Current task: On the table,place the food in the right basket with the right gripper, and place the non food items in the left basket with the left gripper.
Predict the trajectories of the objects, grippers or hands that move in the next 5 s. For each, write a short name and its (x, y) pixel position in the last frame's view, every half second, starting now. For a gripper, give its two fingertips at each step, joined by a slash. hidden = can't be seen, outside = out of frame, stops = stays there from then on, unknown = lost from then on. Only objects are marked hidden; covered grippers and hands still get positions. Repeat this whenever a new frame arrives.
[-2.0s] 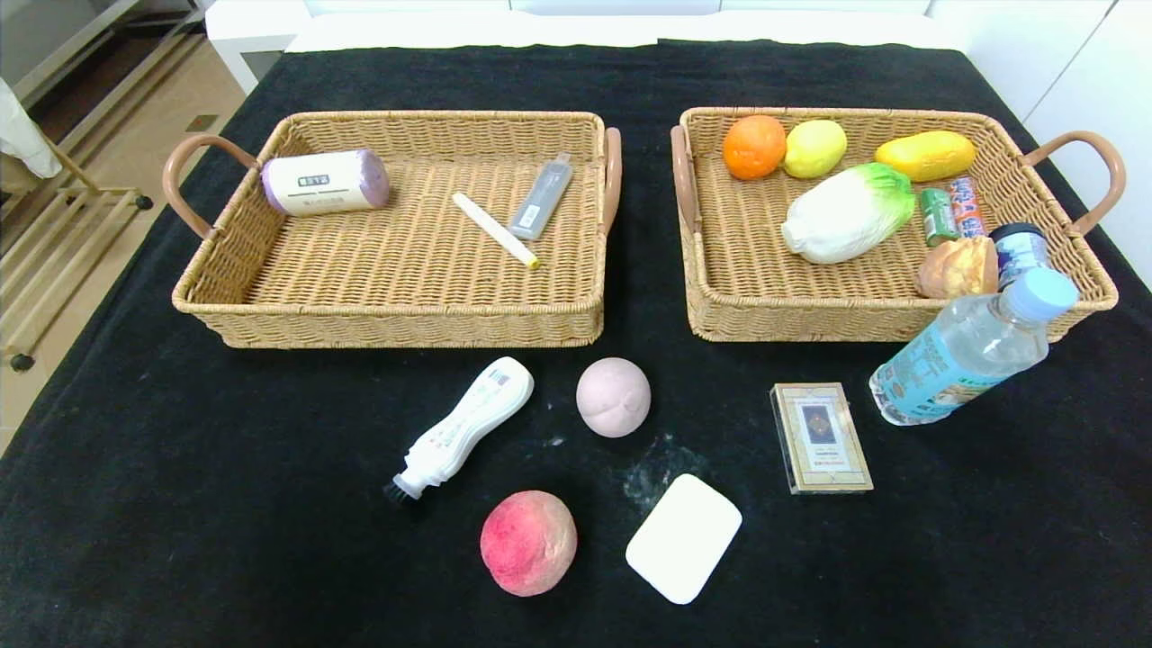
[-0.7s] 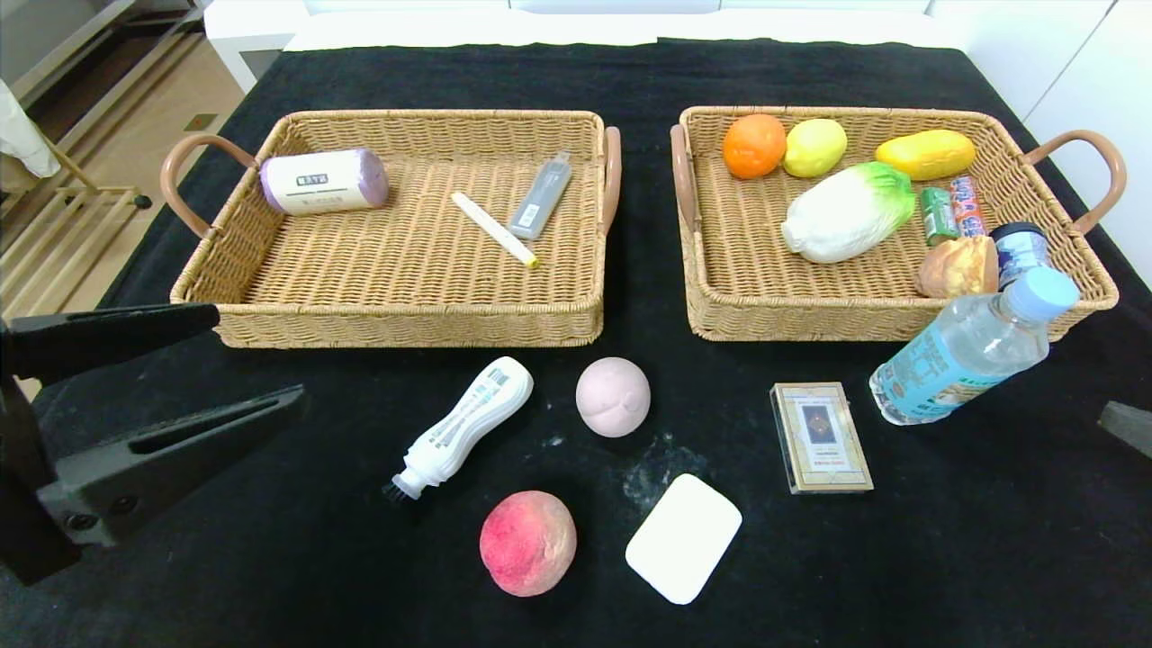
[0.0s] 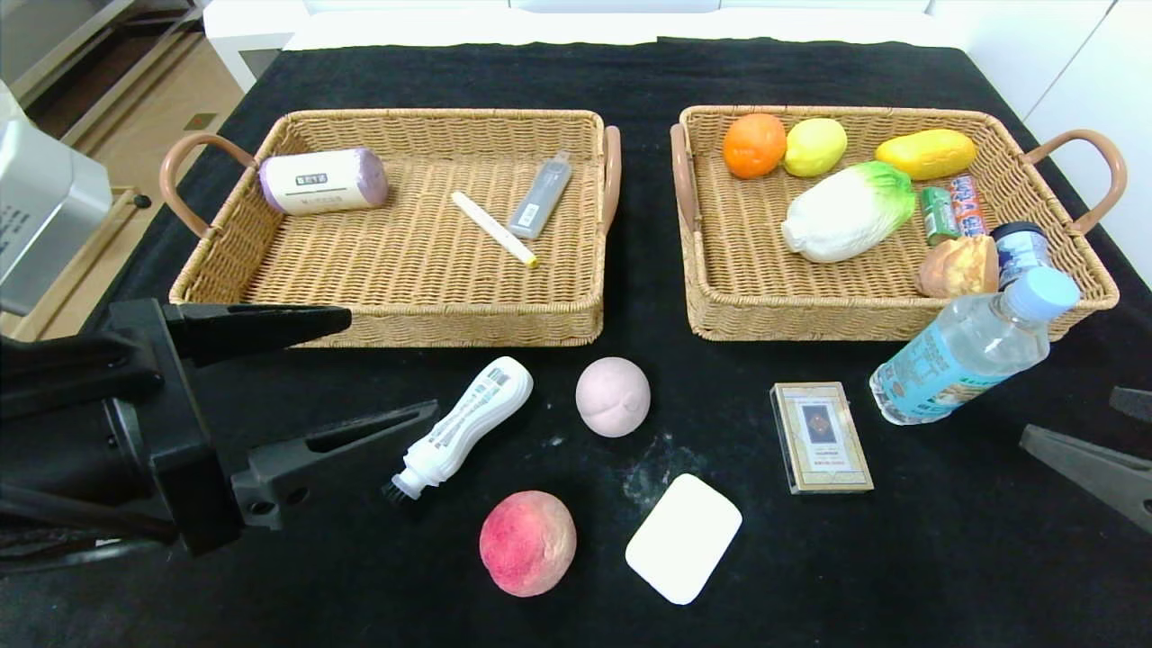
water bottle with blue label: (967, 351) (967, 351) (967, 351) (967, 351) (967, 351) (967, 351) (967, 351) (971, 351) (1006, 342) (1041, 250) (989, 155)
right gripper: (1022, 436)/(1111, 396) (1000, 446)/(1094, 413) (960, 412)/(1060, 384) (922, 376)/(1027, 355) (904, 343)/(1012, 326) (902, 325)/(1010, 310) (910, 321)/(1005, 307) (918, 320)/(1004, 306) (948, 313)/(1034, 297) (996, 206)/(1079, 198) (948, 111)/(1029, 105)

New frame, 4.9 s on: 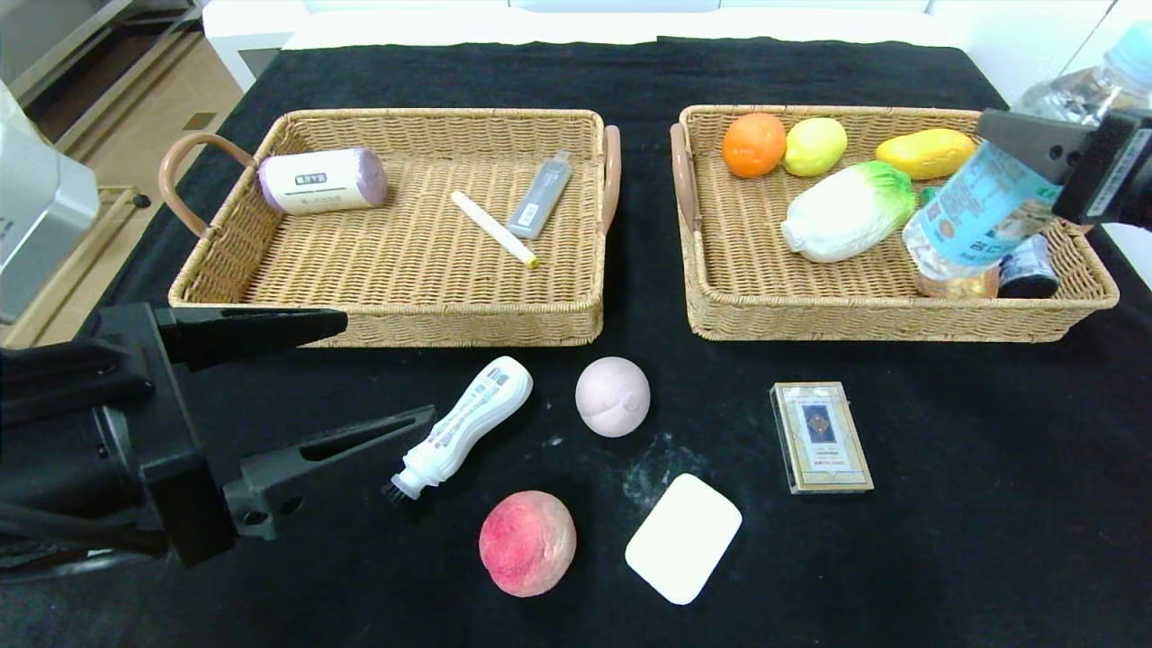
water bottle with blue label: (1019, 171) (908, 113) (817, 109) (774, 129) (750, 151) (746, 163) (741, 175) stops
right gripper: (979, 122)/(1062, 117) (864, 79)/(939, 74) (773, 82)/(843, 74) (734, 100)/(799, 90) (715, 115)/(777, 103) (718, 114)/(786, 97) (721, 114)/(795, 90) (717, 163)/(797, 132) (710, 230)/(796, 192) (673, 306)/(760, 258) (614, 361)/(698, 307)

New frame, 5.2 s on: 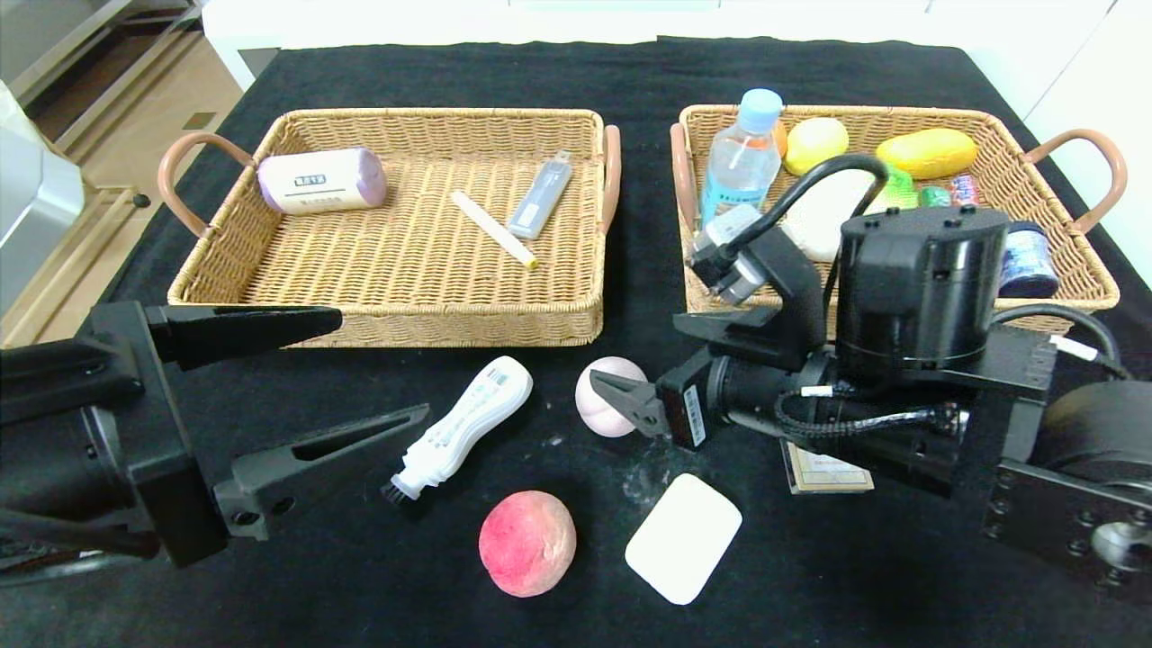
pale pink peach: (612, 396) (612, 396) (611, 396) (607, 396) (606, 390) (614, 373) (659, 322) (704, 270) (779, 218) (885, 174) (927, 162)
right gripper: (590, 378)/(673, 322) (562, 401)/(641, 345) (555, 412)/(627, 361) (565, 408)/(623, 368) (575, 401)/(618, 372) (591, 386)/(622, 365) (633, 334)/(665, 317) (674, 283)/(709, 268) (746, 230)/(783, 218) (849, 185)/(888, 174) (892, 171)/(930, 162)

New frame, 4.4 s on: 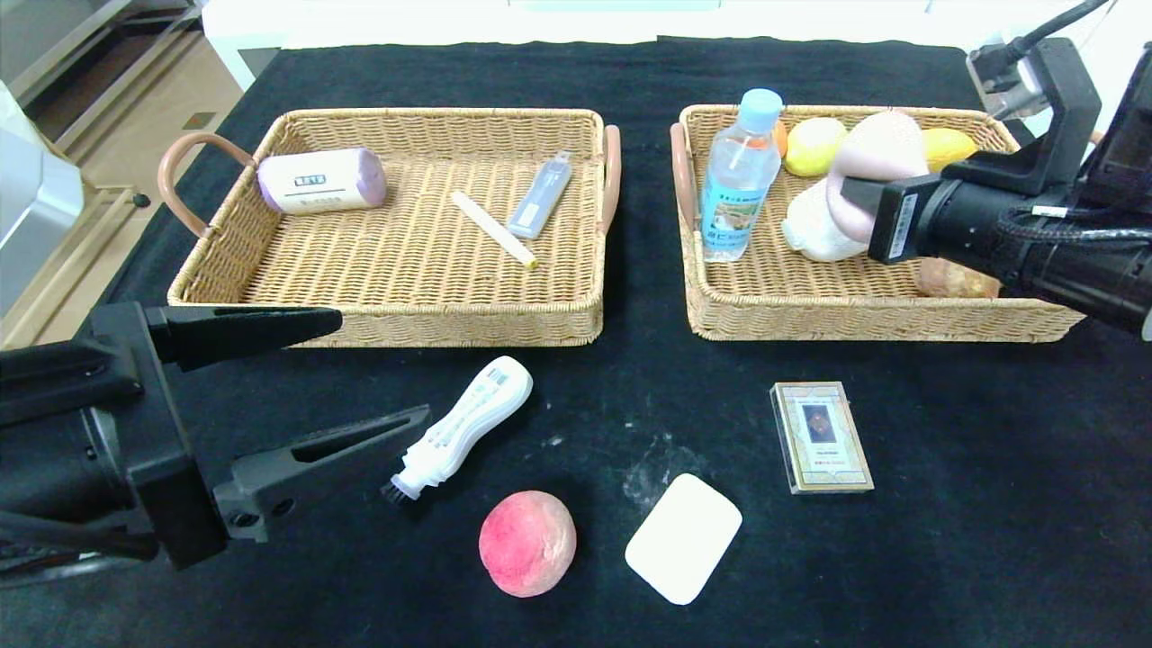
pale pink peach: (877, 176) (918, 164) (960, 152) (986, 148) (967, 179) (934, 223) (916, 225) stops
toy napa cabbage: (848, 212) (848, 212) (848, 212) (848, 212) (844, 211) (830, 207) (821, 210) stops
right gripper: (841, 187)/(880, 176) (884, 174)/(921, 164) (927, 160)/(963, 152) (950, 153)/(992, 144) (927, 162)/(999, 142) (919, 172)/(1002, 148) (914, 205)/(1000, 177) (894, 251)/(981, 217) (848, 330)/(935, 286) (802, 397)/(884, 352) (772, 430)/(858, 386)

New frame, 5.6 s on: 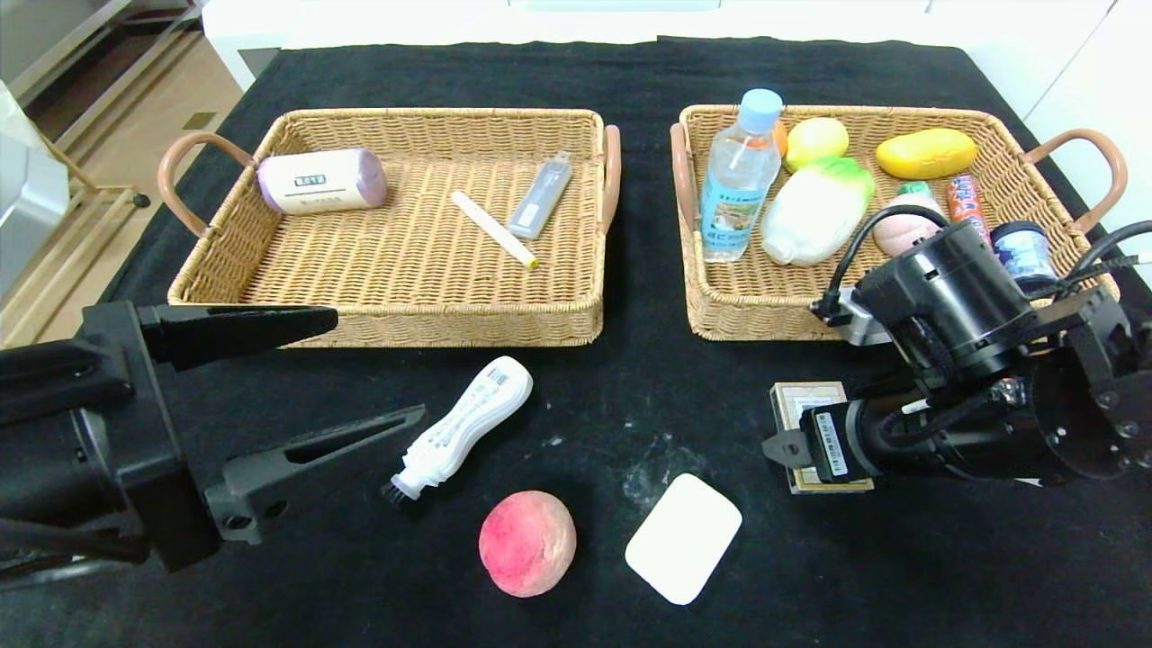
gold card box: (821, 437) (819, 437) (820, 437) (799, 427) (754, 404) (709, 384) (679, 395) (648, 406) (641, 416) stops
right gripper: (761, 446)/(851, 405) (773, 448)/(842, 413) (777, 447)/(842, 414) (756, 436)/(822, 403) (710, 412)/(778, 381) (666, 391)/(736, 361) (634, 403)/(704, 374) (603, 415)/(672, 386) (590, 416)/(680, 380) (600, 405)/(693, 364) (657, 389)/(747, 340)

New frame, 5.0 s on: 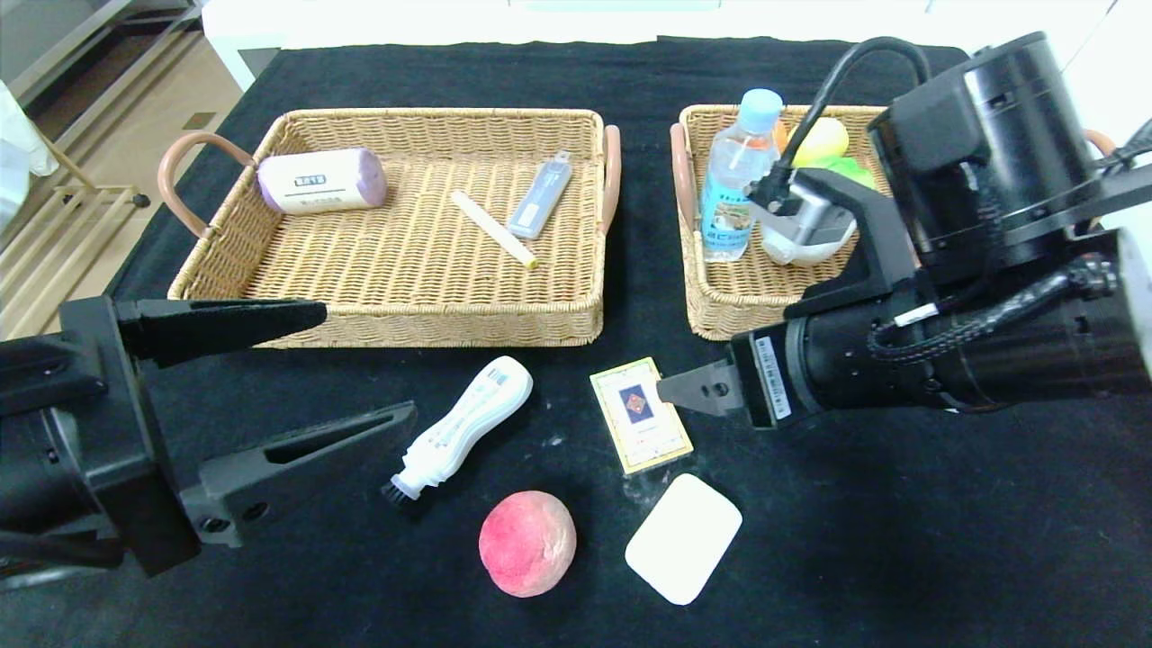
left gripper: (328, 313)/(414, 407) (332, 322)/(419, 416) (337, 330)/(423, 426) (340, 334)/(426, 432) (343, 339)/(429, 438) (353, 346)/(431, 440) (373, 361)/(453, 444) (395, 379)/(478, 447) (418, 396)/(504, 450) (426, 406)/(490, 448) (436, 412)/(479, 442)
right gripper: (657, 389)/(747, 340) (784, 381)/(847, 331) (900, 378)/(939, 324) (943, 401)/(972, 340) (980, 421)/(1001, 353) stops

